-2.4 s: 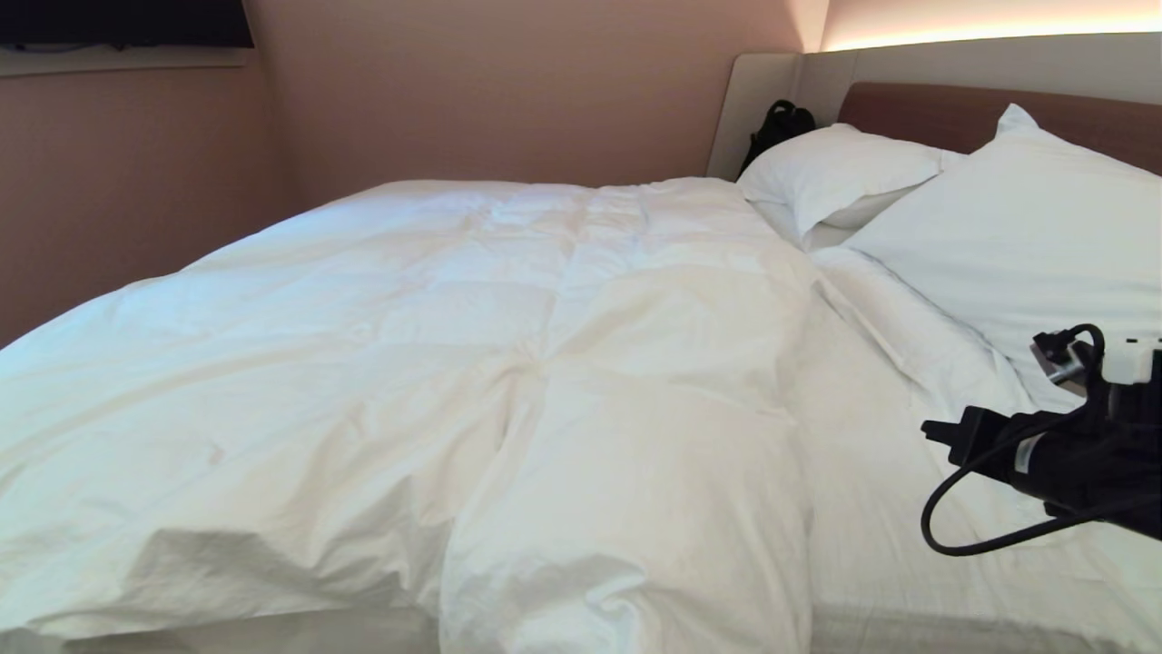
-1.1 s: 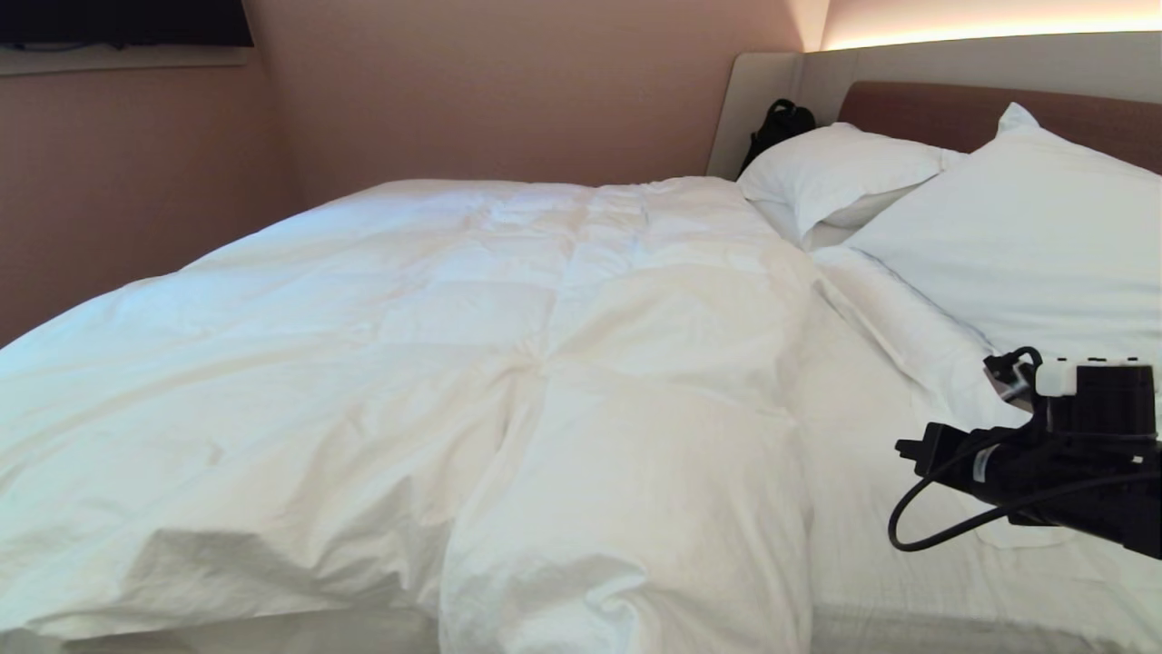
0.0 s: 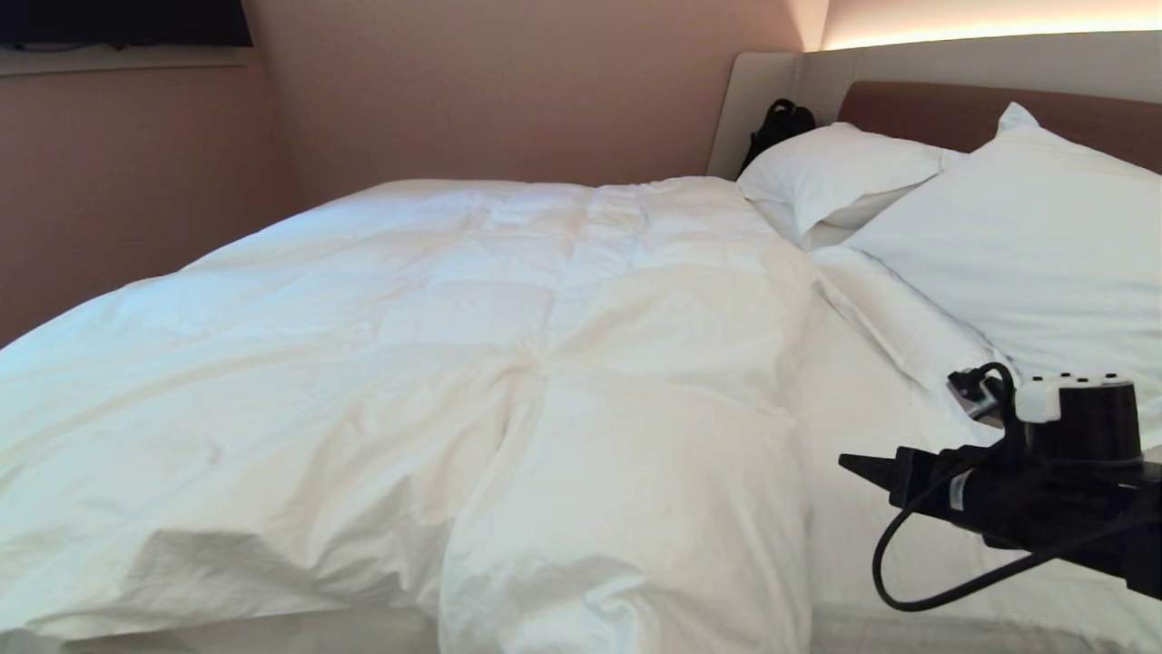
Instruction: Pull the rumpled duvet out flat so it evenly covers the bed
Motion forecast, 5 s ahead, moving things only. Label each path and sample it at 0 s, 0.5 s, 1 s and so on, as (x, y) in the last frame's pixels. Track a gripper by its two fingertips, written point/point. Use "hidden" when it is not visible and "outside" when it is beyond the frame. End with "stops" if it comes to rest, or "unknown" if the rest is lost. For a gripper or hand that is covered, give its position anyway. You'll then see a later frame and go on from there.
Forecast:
robot's right gripper: (839, 462)/(886, 474) (795, 491)/(858, 497) (771, 513)/(839, 514) (757, 521)/(828, 521) (748, 522)/(819, 521) (736, 523)/(807, 520) (728, 525)/(799, 521) (715, 525)/(785, 521) (702, 529)/(772, 524) (701, 531)/(764, 527) (729, 526)/(739, 525)

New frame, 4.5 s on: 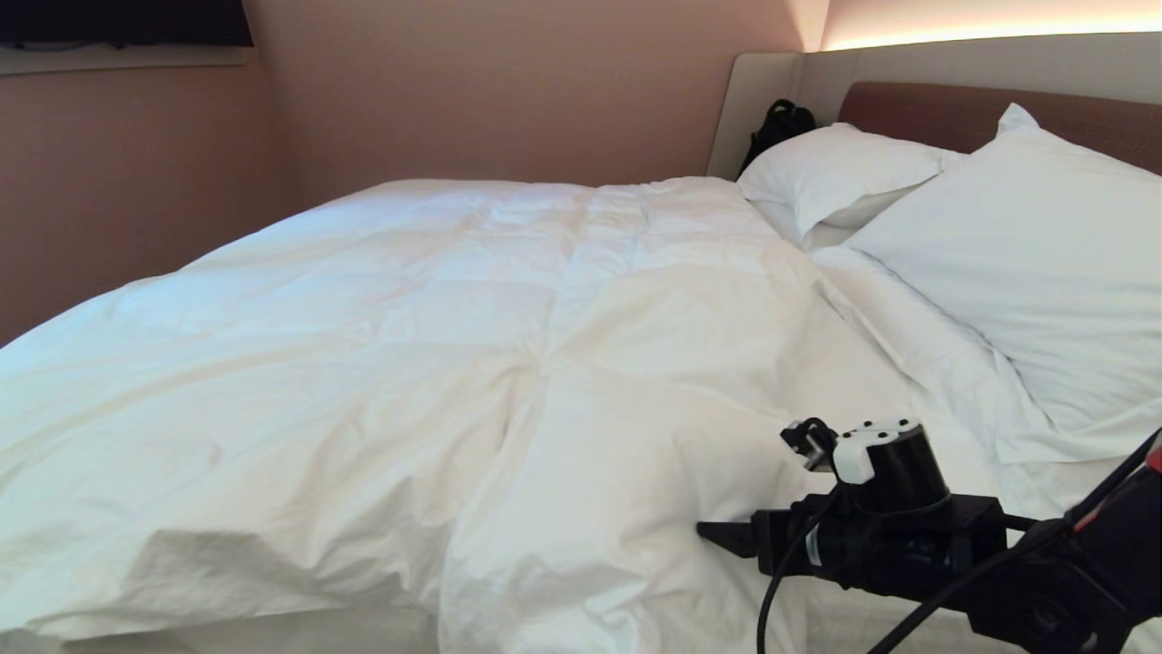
robot's right gripper: (699, 531)/(766, 527) (723, 527)/(744, 525) (755, 527)/(755, 527) (822, 527)/(822, 527) (882, 496)/(882, 496) (917, 481)/(918, 481) (916, 505)/(916, 505) (913, 516)/(914, 516) (899, 514)/(926, 521) (887, 508)/(953, 524) (850, 534)/(927, 541)

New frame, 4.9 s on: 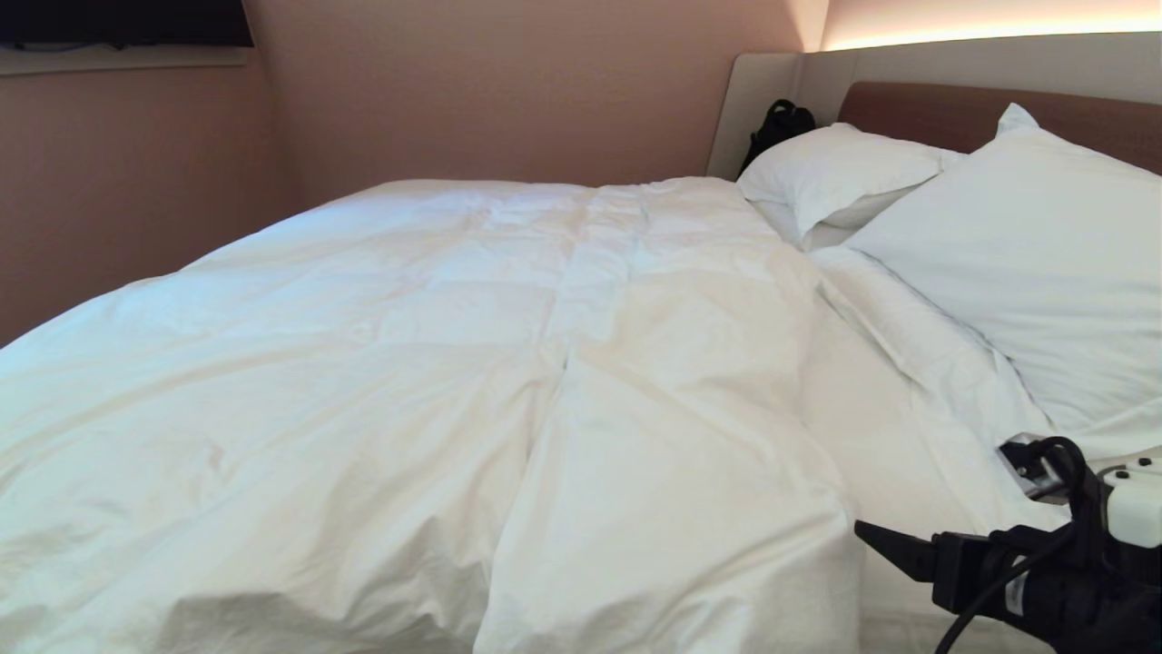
robot's right gripper: (856, 528)/(932, 537) (816, 566)/(888, 560) (784, 560)/(849, 555) (764, 548)/(827, 544) (740, 542)/(802, 537) (716, 552)/(776, 544) (715, 560)/(776, 552) (720, 564)/(767, 558) (739, 568)/(743, 567) (757, 558)/(758, 558) (807, 531)/(807, 531)

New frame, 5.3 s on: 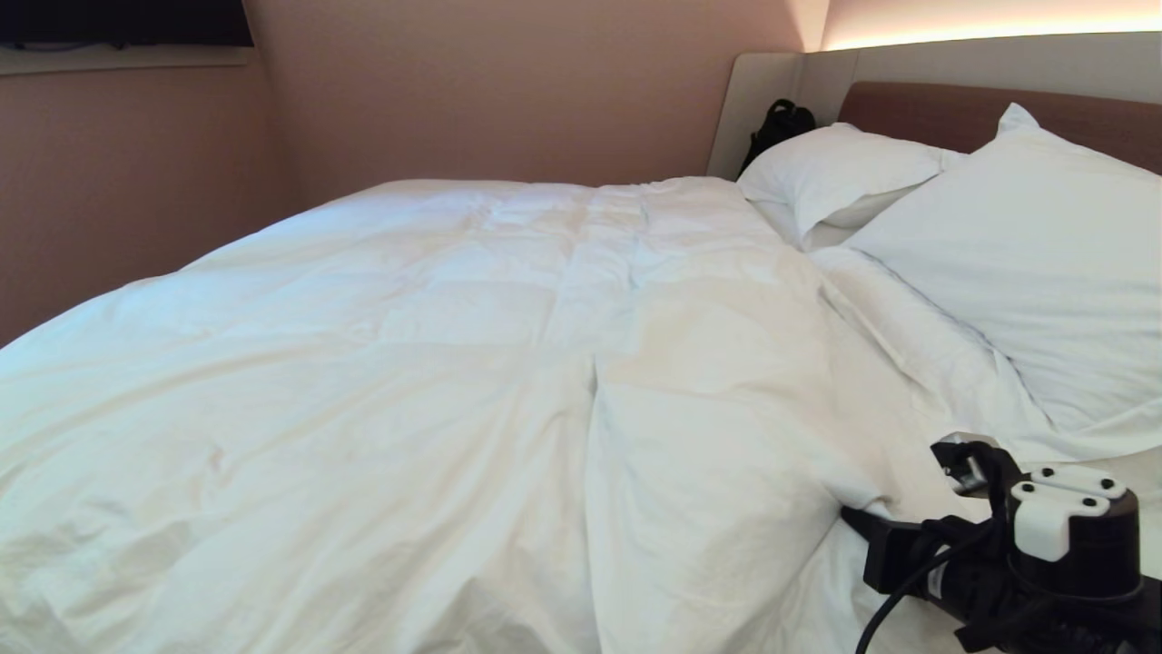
white duvet: (481, 432) (494, 434) (501, 436) stops
robot's right gripper: (849, 514)/(849, 514) (900, 498)/(900, 498) (918, 518)/(919, 518) (928, 552)/(929, 552) (903, 598)/(932, 601) (867, 580)/(945, 588) (871, 522)/(969, 534) (874, 452)/(934, 460) (868, 386)/(869, 386) (853, 385)/(854, 385) (917, 373)/(918, 373)

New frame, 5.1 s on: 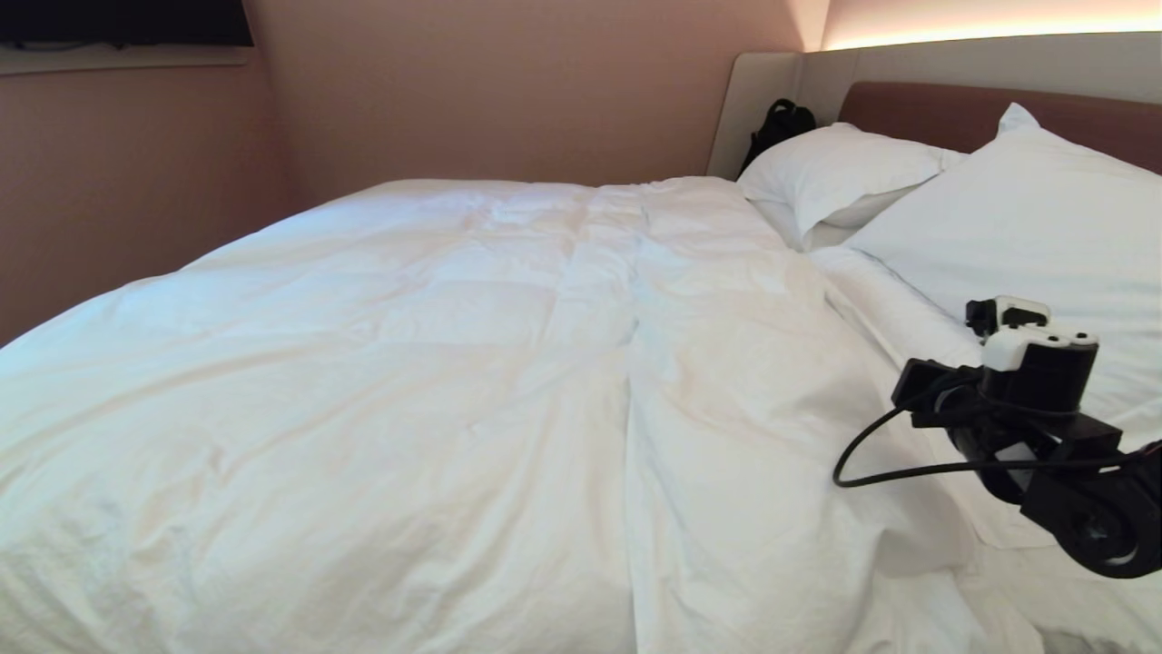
robot's right gripper: (929, 369)/(930, 369) (978, 350)/(979, 350) (987, 346)/(987, 346) (952, 380)/(952, 380) (903, 399)/(903, 399) (888, 399)/(898, 414) (872, 417)/(889, 432) (841, 429)/(862, 437) (826, 442)/(850, 448) (835, 440)/(848, 444) (846, 438)/(846, 438)

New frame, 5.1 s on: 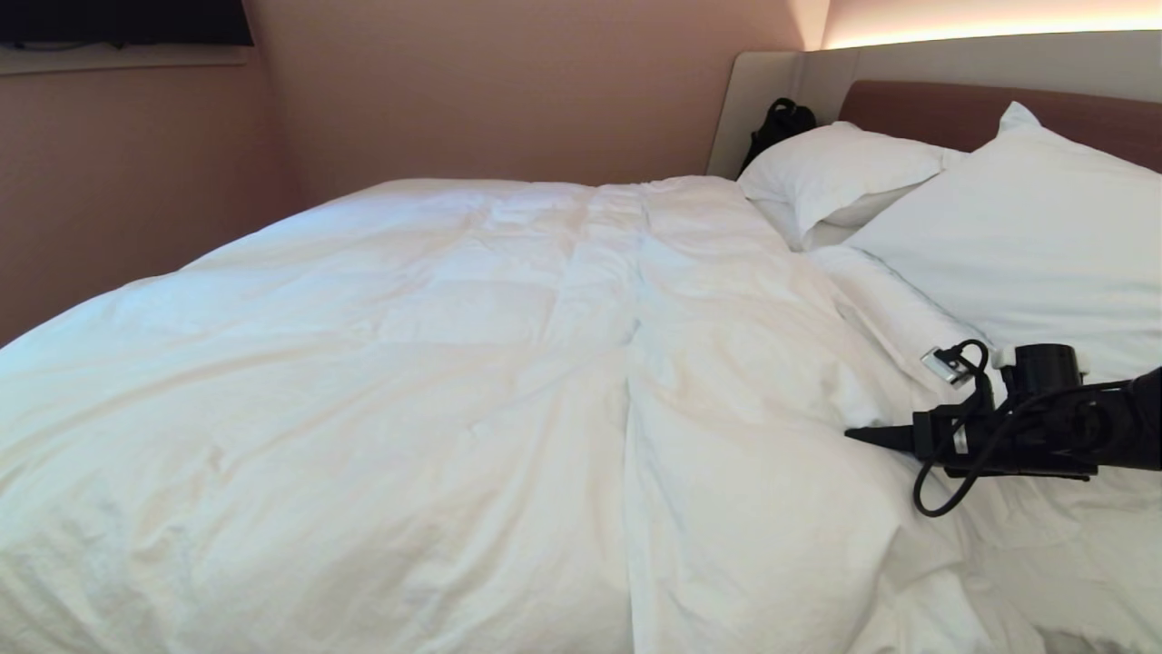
white duvet: (507, 436) (517, 436) (524, 437) (531, 437) stops
robot's right gripper: (847, 438)/(847, 438) (889, 432)/(889, 432) (938, 414)/(939, 414) (946, 397)/(947, 397) (936, 419)/(937, 420) (933, 444)/(934, 445) (925, 438)/(955, 452) (945, 447)/(991, 465) (1000, 504)/(1058, 523) (1077, 524)/(1107, 535) (1088, 535)/(1088, 535)

